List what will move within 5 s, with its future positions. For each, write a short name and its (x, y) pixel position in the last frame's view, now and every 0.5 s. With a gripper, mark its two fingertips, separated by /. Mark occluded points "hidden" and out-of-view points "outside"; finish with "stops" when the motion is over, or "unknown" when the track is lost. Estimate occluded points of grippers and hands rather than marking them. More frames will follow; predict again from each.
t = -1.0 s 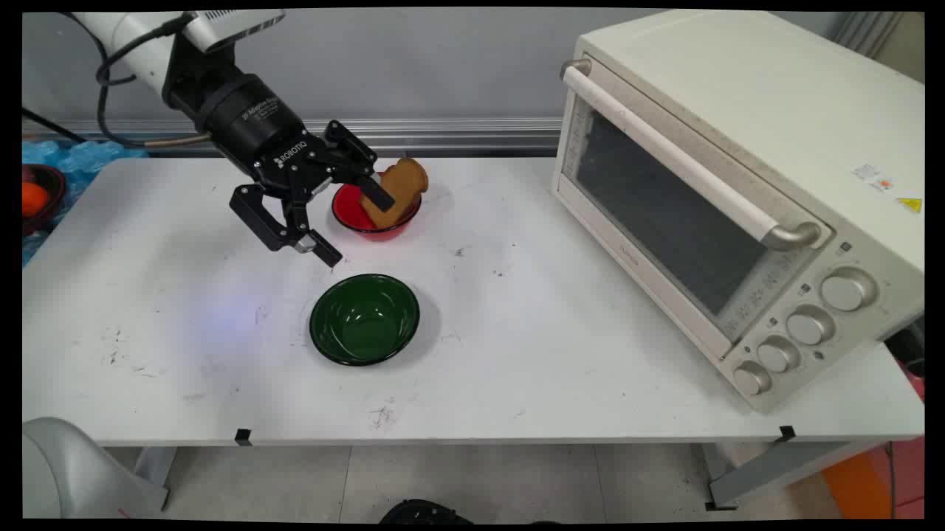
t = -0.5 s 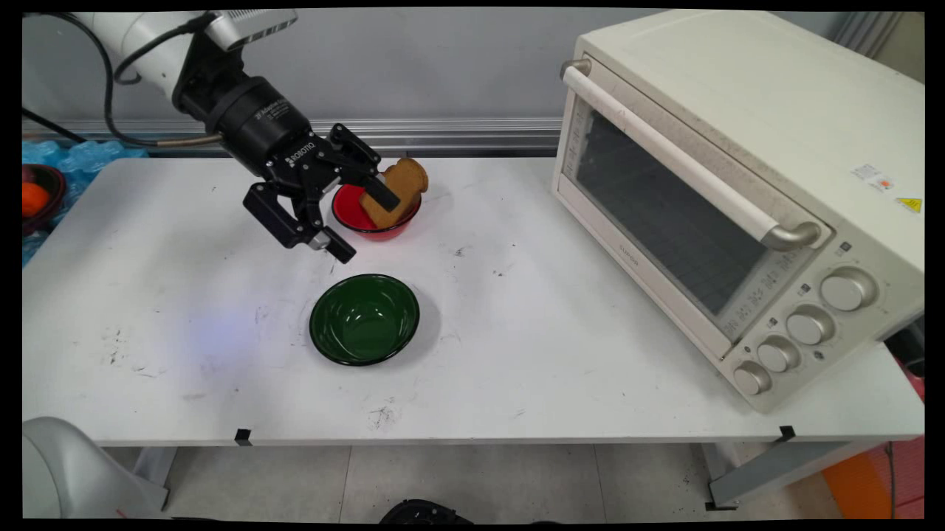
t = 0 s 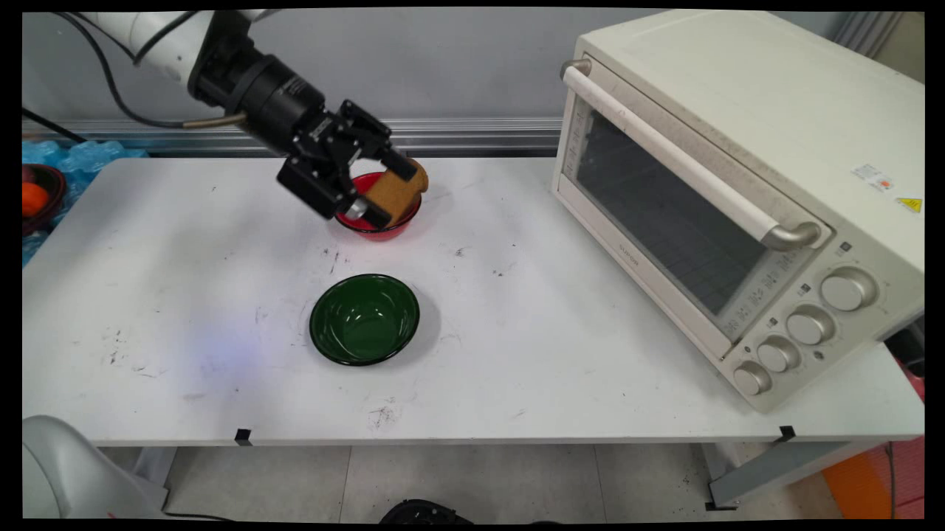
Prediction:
cream oven door with glass window and handle: (669, 205) (669, 205) (669, 205) (669, 205) (669, 205) (669, 205) (669, 205) (669, 205) (668, 205) (664, 207) (650, 215)
black two-finger gripper: (385, 223)/(412, 174) (447, 175)/(452, 132) (509, 128)/(493, 90) (550, 104)/(525, 64) (591, 80)/(557, 38) (618, 80)/(582, 48) (630, 88)/(598, 63) (634, 100)/(608, 80) (635, 111)/(614, 95) (629, 121)/(609, 104) (612, 141)/(592, 123)

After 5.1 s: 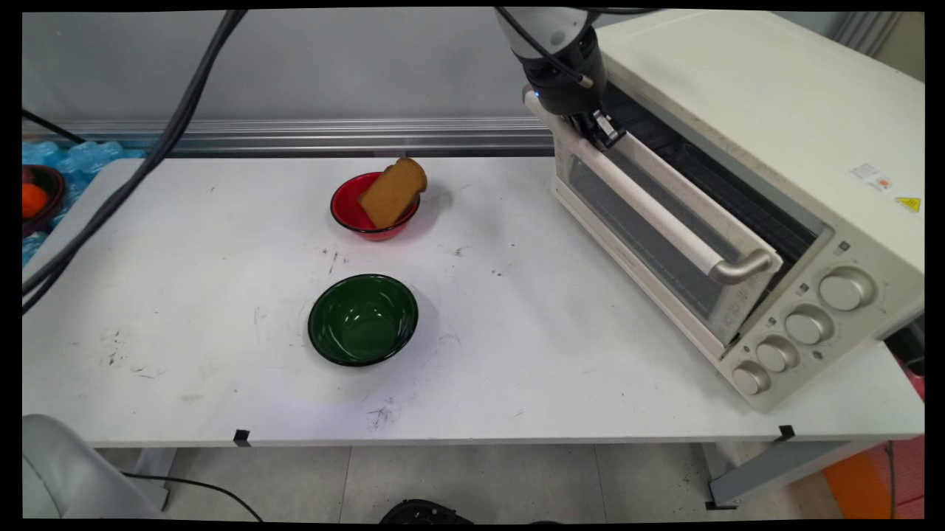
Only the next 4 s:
cream oven door with glass window and handle: (647, 217) (637, 224) (628, 232) (618, 239) (609, 247) (600, 254) (592, 261) (585, 267) (580, 271)
black two-finger gripper: (607, 146)/(588, 128) (591, 163)/(572, 145) (574, 180)/(556, 161) (558, 196)/(541, 177) (545, 208)/(528, 189) (531, 220)/(515, 201) (517, 232)/(502, 212) (502, 243)/(488, 223) (493, 249)/(480, 230)

